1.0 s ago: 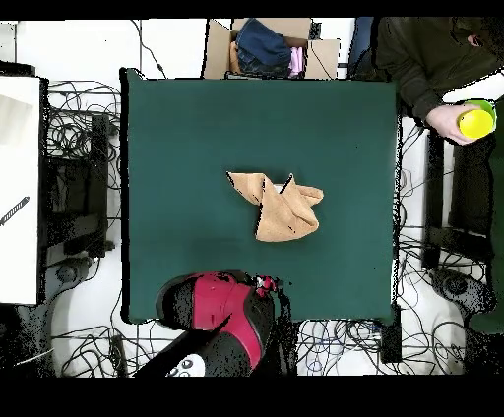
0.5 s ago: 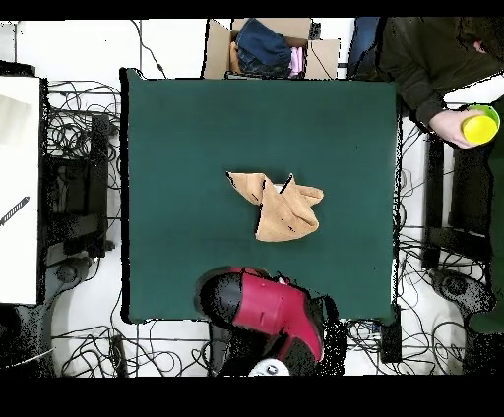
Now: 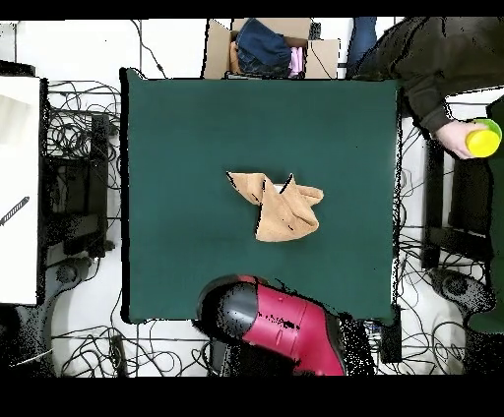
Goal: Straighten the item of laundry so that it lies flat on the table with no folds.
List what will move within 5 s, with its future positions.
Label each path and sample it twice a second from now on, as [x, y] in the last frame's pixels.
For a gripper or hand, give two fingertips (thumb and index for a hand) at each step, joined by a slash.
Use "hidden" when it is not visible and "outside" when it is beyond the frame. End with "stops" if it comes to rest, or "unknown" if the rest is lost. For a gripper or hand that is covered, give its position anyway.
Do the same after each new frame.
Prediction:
yellow cup: [481, 142] [468, 122] [448, 99] [416, 68] [412, 79] [428, 84] hidden hidden hidden hidden hidden
green bowl: [484, 136] [469, 114] [452, 91] [421, 61] [416, 73] [432, 79] hidden hidden hidden hidden [493, 157]
human hand: [484, 127]/[470, 157] [472, 107]/[458, 131] [455, 85]/[436, 106] [424, 54]/[402, 72] [421, 66]/[399, 79] [437, 71]/[417, 93] [502, 98]/[502, 120] [502, 117]/[502, 138] outside outside [480, 157]/[473, 175]
gripper: [266, 287]/[283, 291] [255, 300]/[272, 304] [253, 307]/[271, 310] [247, 303]/[264, 305] [245, 298]/[262, 298] [246, 288]/[262, 288] [247, 274]/[263, 273] [248, 258]/[264, 257] [250, 249]/[265, 247] [251, 239]/[266, 237] [252, 232]/[267, 230]

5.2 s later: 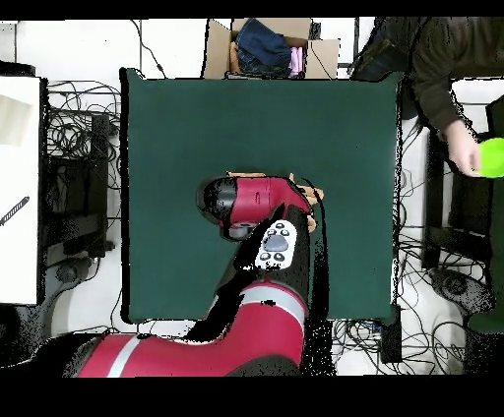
human hand: [480, 157]/[473, 175] [475, 161]/[468, 177] outside [502, 81]/[502, 100] [502, 30]/[502, 47] outside outside outside outside outside outside
gripper: [252, 231]/[267, 229] [250, 232]/[264, 230] [247, 231]/[261, 229] [245, 227]/[259, 224] [245, 228]/[259, 225] [245, 228]/[259, 225] [245, 226]/[259, 224] [251, 228]/[264, 225] [258, 230]/[271, 226] [263, 227]/[275, 222] [267, 225]/[278, 219]

